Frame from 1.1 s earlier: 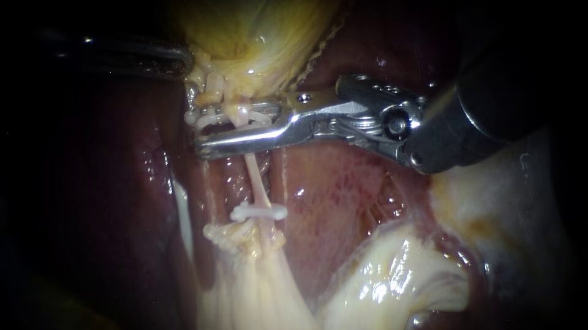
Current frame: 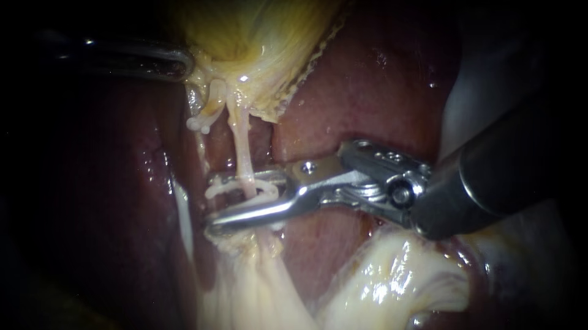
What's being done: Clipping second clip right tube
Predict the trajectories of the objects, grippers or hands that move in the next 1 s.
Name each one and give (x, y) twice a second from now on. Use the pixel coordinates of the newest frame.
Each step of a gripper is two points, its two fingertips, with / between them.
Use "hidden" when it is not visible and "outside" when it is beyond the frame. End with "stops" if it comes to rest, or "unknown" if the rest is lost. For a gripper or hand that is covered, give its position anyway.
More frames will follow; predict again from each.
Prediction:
white surgical clip: (242, 193) (245, 211) (240, 215)
right gripper: (207, 225)/(209, 181) (210, 239)/(214, 203) (207, 238)/(209, 212)

